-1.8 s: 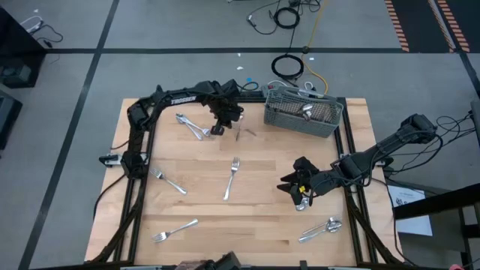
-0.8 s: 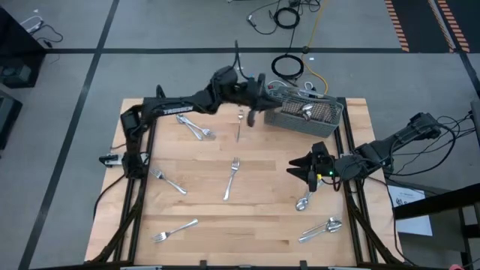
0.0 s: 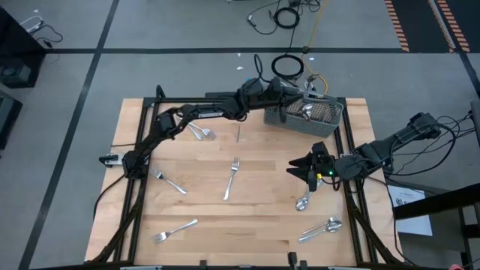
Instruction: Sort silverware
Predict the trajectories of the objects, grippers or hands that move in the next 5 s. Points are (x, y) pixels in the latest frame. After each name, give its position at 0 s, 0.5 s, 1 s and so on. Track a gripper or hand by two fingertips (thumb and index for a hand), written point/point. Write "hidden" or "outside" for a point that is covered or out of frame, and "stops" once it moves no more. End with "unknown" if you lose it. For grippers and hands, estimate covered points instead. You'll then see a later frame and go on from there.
silver spoon: (305, 87) (305, 83) (305, 83) (311, 86) (313, 106) (311, 118) stops
robot's left gripper: (303, 95)/(303, 95) (300, 91)/(300, 91) (299, 90)/(299, 90) (299, 88)/(299, 89) (297, 92)/(297, 93) (299, 85)/(300, 86) (302, 95)/(302, 96) (289, 112)/(289, 114) (284, 113)/(283, 114) (281, 111)/(281, 113) (281, 109)/(281, 110)
robot's right gripper: (287, 169)/(289, 163) (287, 169)/(289, 163) (287, 169)/(289, 163) (287, 169)/(289, 163) (287, 169)/(289, 163) (287, 169)/(289, 163) (307, 132)/(311, 126) (328, 139)/(333, 134) (337, 153)/(338, 153) (341, 148)/(341, 148) (343, 147)/(343, 147)

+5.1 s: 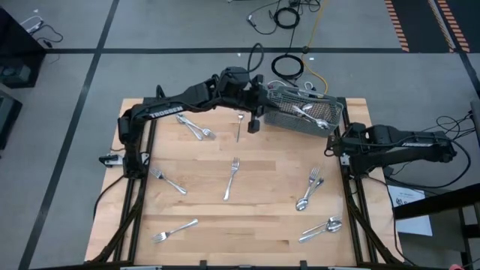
silver spoon: (311, 118) (311, 118) (311, 117) (309, 116) (303, 113) (298, 112) stops
robot's left gripper: (280, 107)/(280, 109) (269, 89)/(270, 91) (261, 80)/(261, 82) (254, 80)/(254, 82) (248, 73)/(248, 75) (248, 72)/(248, 74) (261, 98)/(260, 100) (263, 110)/(263, 112) stops
robot's right gripper: (343, 146)/(343, 146) (343, 144)/(343, 144) (338, 136)/(338, 136) (334, 128)/(334, 128) (312, 109)/(312, 109) (310, 98)/(310, 98) (285, 128)/(285, 128) (306, 183)/(306, 183) (312, 195)/(311, 189) (314, 198)/(312, 192) (310, 198)/(309, 192)

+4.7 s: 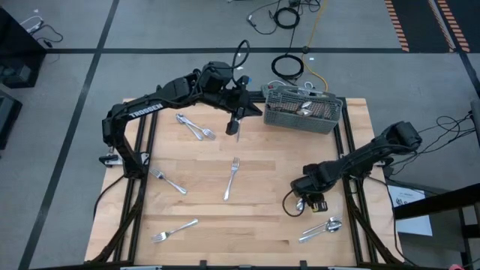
silver spoon: (308, 197) (307, 200) (306, 204) (289, 188) (299, 164) (302, 157) (300, 155) (296, 158) (298, 148) (303, 123) (303, 133)
robot's left gripper: (262, 112)/(262, 114) (262, 113)/(261, 115) (261, 113)/(261, 115) (258, 128)/(257, 129) (275, 155)/(273, 156) (293, 158)/(289, 160) (295, 164)/(286, 170) (293, 167)/(287, 170) (291, 167)/(290, 167) (300, 122)/(300, 123) (296, 145)/(296, 145)
robot's right gripper: (312, 197)/(311, 191) (310, 199)/(310, 194) (310, 207)/(310, 207) (288, 189)/(288, 189) (296, 166)/(296, 166) (301, 159)/(301, 159) (298, 154)/(298, 154) (294, 157)/(294, 157) (295, 151)/(294, 145) (305, 142)/(305, 138) (309, 143)/(309, 143)

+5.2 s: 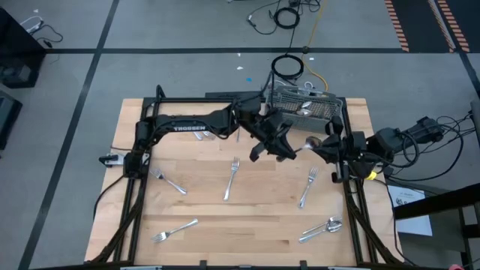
silver spoon: (301, 149) (302, 145) (299, 149) (297, 144) (297, 118) (297, 93) (298, 87) (299, 86) (294, 118) (286, 139) (291, 152)
robot's left gripper: (295, 157)/(295, 158) (296, 155)/(296, 155) (295, 164)/(294, 165) (296, 157)/(296, 158) (299, 98)/(299, 98) (301, 95)/(301, 95) (302, 90)/(302, 90) (301, 90)/(302, 91) (301, 91)/(302, 93) (300, 85)/(301, 88) (291, 89)/(292, 92)
robot's right gripper: (308, 146)/(308, 146) (300, 160)/(300, 160) (300, 147)/(300, 147) (295, 143)/(295, 143) (294, 132)/(294, 132) (295, 131)/(295, 131) (295, 132)/(295, 132) (295, 132)/(295, 132) (294, 132)/(294, 132) (294, 134)/(294, 134) (294, 137)/(294, 137)

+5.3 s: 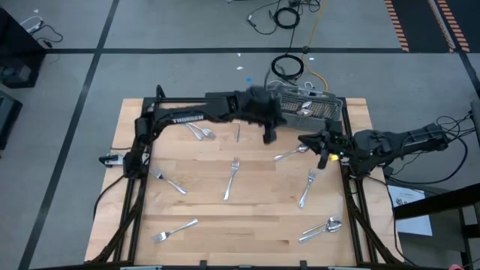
silver spoon: (293, 151) (293, 151) (293, 151) (293, 151) (293, 151) (293, 153) (296, 155) (302, 142) (298, 122) (298, 122) (300, 115)
robot's left gripper: (287, 120)/(287, 123) (290, 154)/(290, 157) (298, 146)/(300, 153) (297, 146)/(299, 153) (295, 149)/(297, 156) (296, 154)/(297, 156) (300, 155)/(300, 155) (310, 140)/(310, 141) (298, 118)/(298, 119) (298, 126)/(297, 126) (299, 113)/(299, 114)
robot's right gripper: (298, 138)/(298, 138) (300, 146)/(300, 146) (300, 152)/(300, 152) (300, 152)/(300, 152) (300, 149)/(300, 149) (300, 150)/(300, 150) (302, 152)/(302, 152) (321, 136)/(321, 136) (337, 139)/(337, 139) (313, 130)/(313, 122) (308, 123)/(309, 112)

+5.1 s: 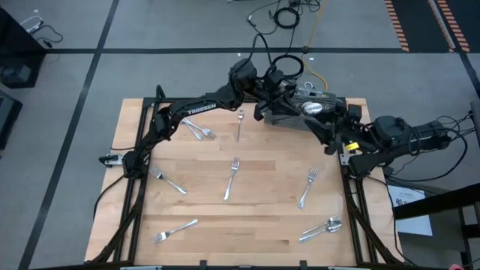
silver spoon: (300, 113) (301, 113) (300, 119) (298, 128) (298, 132) (299, 132) (303, 113) (303, 91) (301, 88) (300, 91) (299, 93)
human hand: outside outside outside outside outside outside outside (295, 265)/(290, 258) (294, 260)/(288, 254) (292, 257)/(287, 246) (291, 257)/(287, 241)
robot's left gripper: (300, 114)/(299, 114) (301, 112)/(301, 112) (302, 120)/(300, 122) (301, 130)/(299, 133) (300, 138)/(297, 140) (301, 137)/(300, 137) (307, 114)/(307, 114) (308, 88)/(308, 89) (305, 88)/(305, 88) (304, 87)/(305, 89) (301, 93)/(302, 96)
robot's right gripper: (305, 120)/(307, 110) (306, 111)/(307, 108) (303, 116)/(303, 116) (300, 128)/(300, 128) (300, 128)/(300, 128) (299, 130)/(300, 129) (305, 123)/(309, 115) (313, 119)/(317, 113) stops

